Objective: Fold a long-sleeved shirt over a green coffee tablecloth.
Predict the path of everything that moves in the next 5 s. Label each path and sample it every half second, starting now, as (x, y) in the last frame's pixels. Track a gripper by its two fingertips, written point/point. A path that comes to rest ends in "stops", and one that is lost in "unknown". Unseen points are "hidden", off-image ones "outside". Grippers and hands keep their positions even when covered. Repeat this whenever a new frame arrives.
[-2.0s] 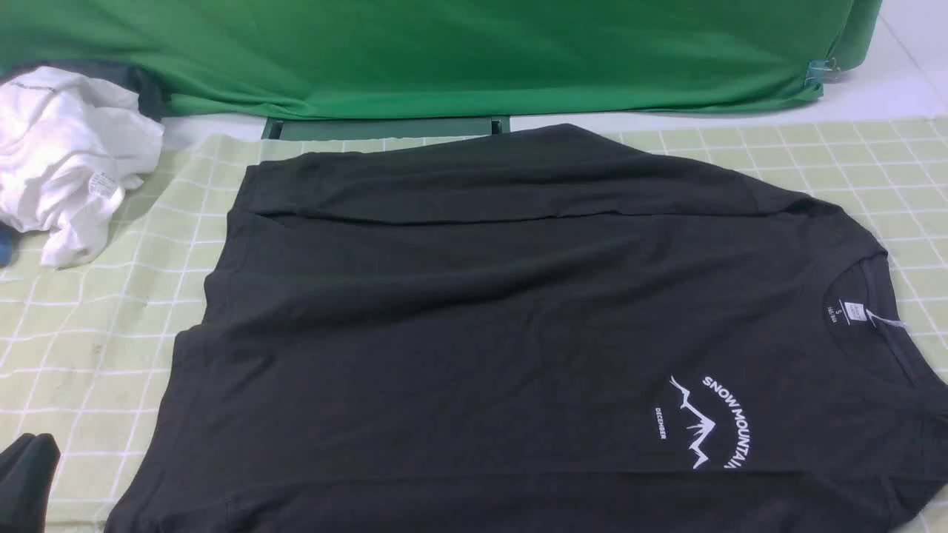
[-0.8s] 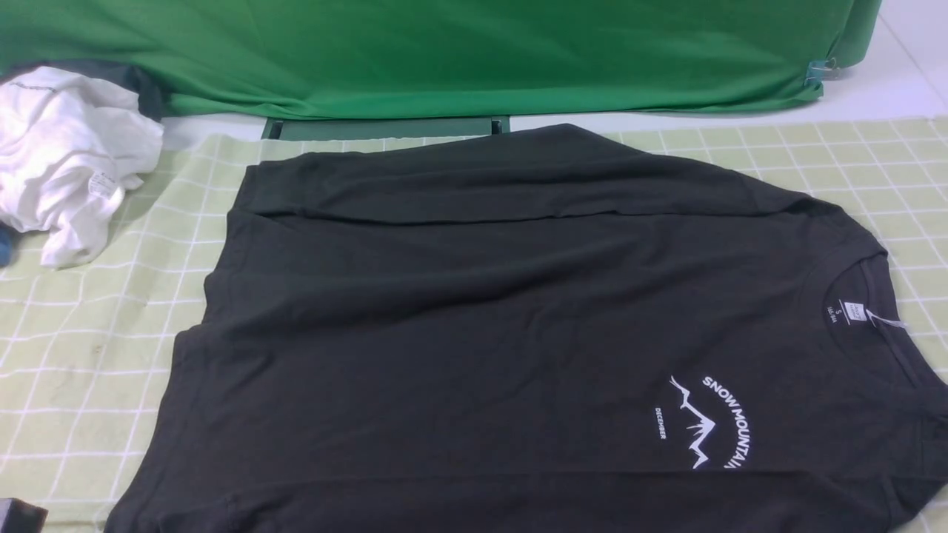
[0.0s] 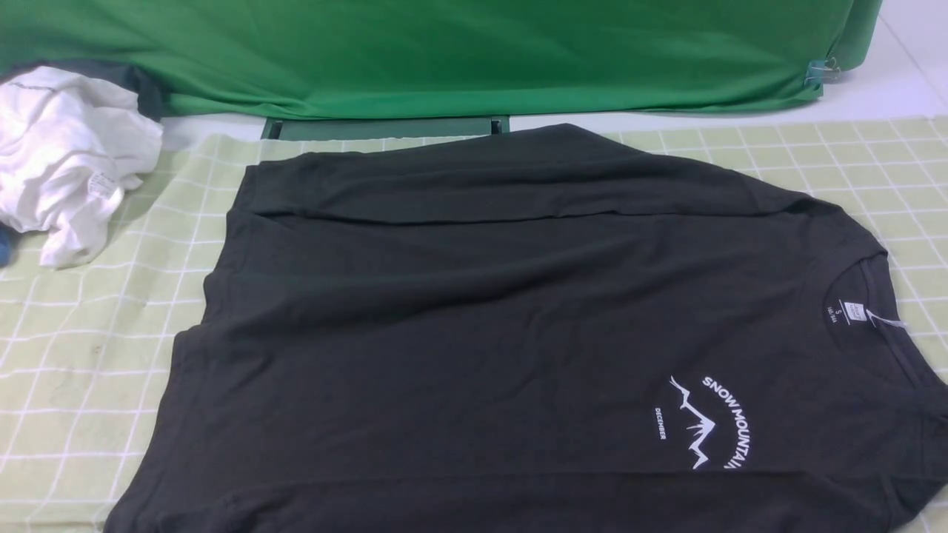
black long-sleeved shirt: (521, 364) (521, 364) (521, 364) (521, 364) (521, 364) (520, 358) (518, 350) (515, 342) stops
robot's left gripper: outside (72, 377)/(75, 376) (162, 499)/(163, 499) (150, 505)/(204, 512) (176, 523)/(196, 526) (177, 419)/(179, 420) (182, 190)/(184, 190) (210, 226)/(212, 227) (205, 203)/(226, 209) (207, 153)/(257, 154) (246, 191)/(288, 188)
robot's right gripper: outside outside outside outside (937, 334)/(939, 333) (931, 328)/(933, 327) (931, 309)/(935, 307) (922, 340)/(928, 338) (920, 353)/(928, 350) stops

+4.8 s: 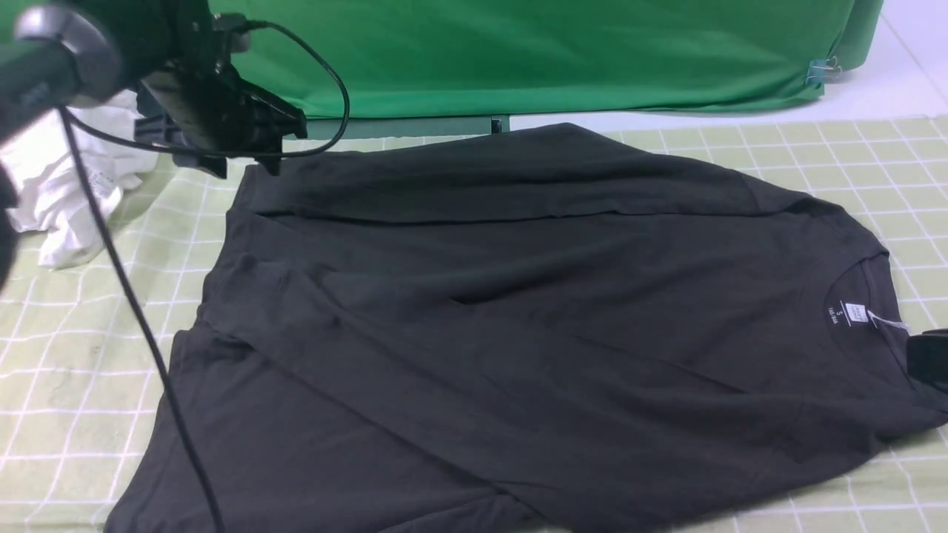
black long-sleeved shirt: (515, 342) (515, 342) (515, 343) (514, 346) (512, 352) (511, 354) (511, 354) (511, 354) (509, 355) (504, 360) (502, 364)
robot's left gripper: (229, 170)/(274, 168) (252, 207)/(291, 204) (266, 180)/(270, 180) (224, 165)/(228, 165) (198, 288)/(203, 287) (185, 396)/(216, 394) (120, 521)/(204, 516) outside outside outside outside
robot's right gripper: (918, 353)/(928, 350) (918, 351)/(928, 348) (918, 347)/(928, 344) (893, 360)/(904, 356) (885, 339)/(897, 335) (883, 340)/(897, 335) (883, 344)/(899, 339) (882, 346)/(900, 340) (945, 371)/outside (839, 528)/(860, 501) outside/(742, 490)

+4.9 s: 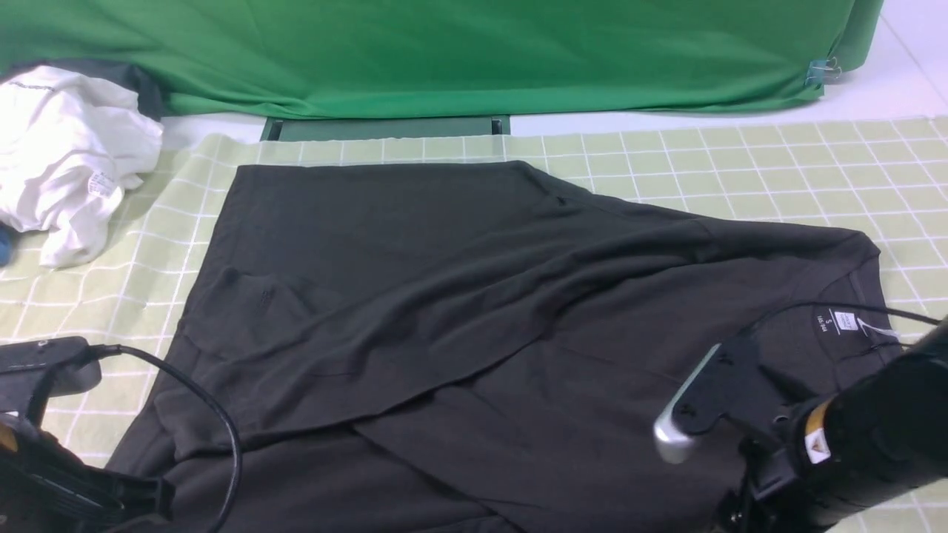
black long-sleeved shirt: (502, 363) (501, 369) (503, 359) (513, 293) (518, 248) stops
robot's left gripper: outside outside (100, 494)/(105, 493) (162, 226)/(167, 225) (213, 153)/(216, 152) (217, 158)/(227, 156) (248, 124)/(274, 119) (439, 230)/(439, 230) (433, 182)/(434, 182) (350, 129)/(351, 129) (298, 258)/(299, 258)
robot's right gripper: outside/(751, 491) (712, 506)/(717, 495) (747, 483)/(749, 479) (736, 291)/(739, 287) (689, 168)/(692, 166) (640, 158)/(655, 146) (709, 97)/(717, 91) (743, 85)/(744, 84) (726, 108)/(727, 107) (772, 110)/(773, 109) (885, 251)/(929, 246)

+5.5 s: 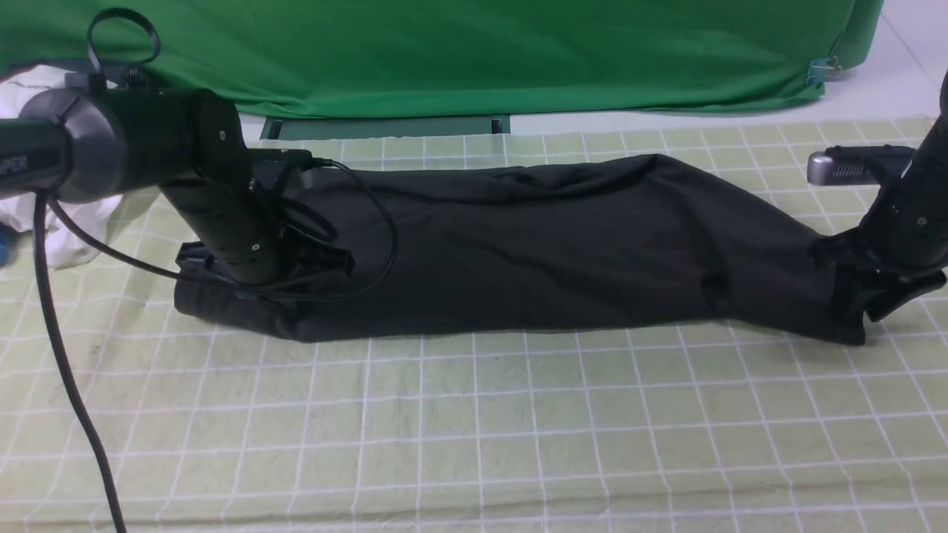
robot's left gripper: (299, 311)/(300, 311) (299, 311)/(300, 311) (299, 312)/(301, 312) (299, 311)/(300, 311) (299, 311)/(300, 311) (306, 266)/(307, 266) (498, 181)/(499, 181) (535, 214)/(536, 214) (474, 141)/(475, 141) (430, 169)/(431, 169) (267, 178)/(268, 179)
robot's right gripper: (836, 313)/(867, 312) (901, 294)/(902, 294) outside (843, 279)/(900, 276) (884, 263)/(888, 262) (884, 264)/(926, 257) outside (915, 146)/(917, 146) (808, 149)/(809, 149) (706, 165)/(706, 165) (580, 204)/(580, 204)

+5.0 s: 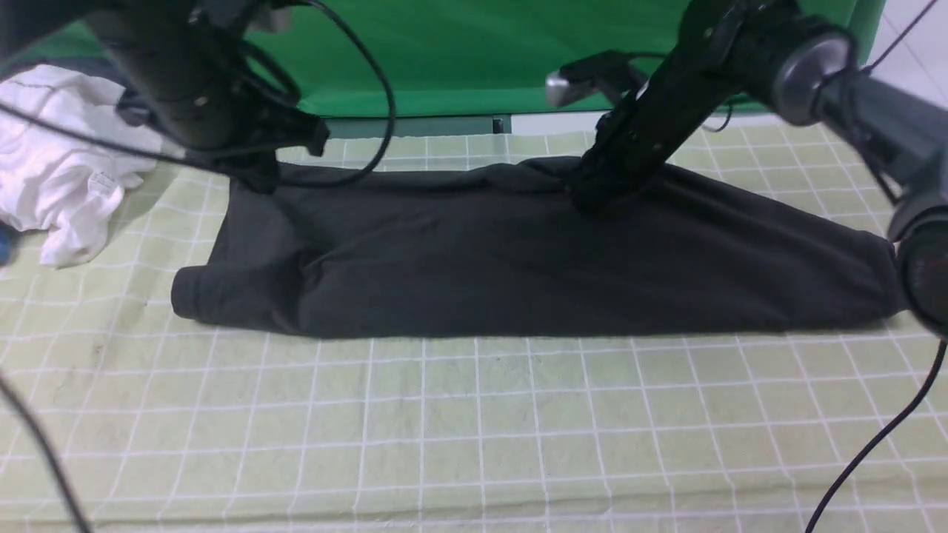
black long-sleeved shirt: (527, 253) (525, 251) (521, 249) (520, 249) (520, 249) (519, 249) (518, 250) (544, 269) (544, 269) (546, 275) (536, 317)
robot's left gripper: (267, 178)/(268, 179) (201, 258)/(202, 258) (145, 275)/(147, 275) (155, 272)/(215, 266) (205, 300)/(211, 299) (182, 297)/(183, 297) (155, 306)/(156, 306) (125, 321)/(127, 321) (173, 275)/(230, 266) (225, 303)/(260, 297) (175, 334)/(181, 334)
robot's right gripper: (580, 204)/(580, 204) (583, 155)/(584, 155) (730, 68)/(731, 68) (881, 191)/(882, 191) (941, 242)/(944, 242) (861, 282)/(911, 277) (870, 294)/(873, 293) (926, 320)/(930, 319) (926, 317)/(930, 316) (926, 316)/(930, 315) (947, 334)/outside

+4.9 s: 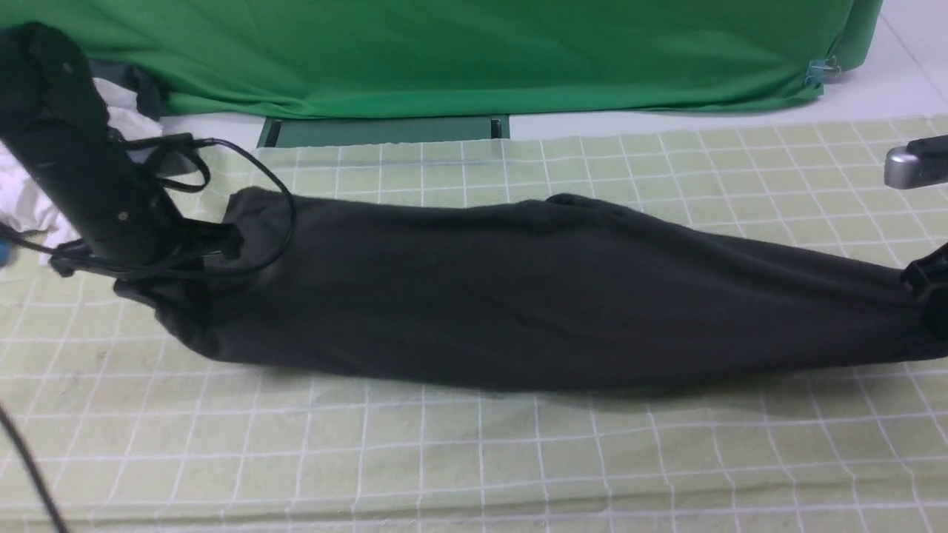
black long-sleeved shirt: (544, 296) (508, 402) (501, 424) (501, 425) (500, 424) (497, 419) (494, 414) (493, 412) (493, 412) (502, 412) (536, 412)
robot's left gripper: (195, 316)/(200, 316) (112, 500)/(119, 499) (6, 524)/(76, 522) (129, 413)/(142, 412) (187, 481)/(187, 481) (173, 488)/(173, 488) (161, 467)/(162, 467) (104, 466)/(106, 466) (46, 473)/(48, 473) (43, 492)/(45, 493) (43, 492)/(45, 493)
robot's right gripper: (938, 326)/(942, 325) outside (944, 441)/outside (836, 281)/(843, 279) (587, 323)/(588, 323) (525, 324)/(525, 323) (588, 244)/(589, 243) (872, 313)/(882, 309) (870, 400)/(943, 389) (875, 423)/(883, 422) outside

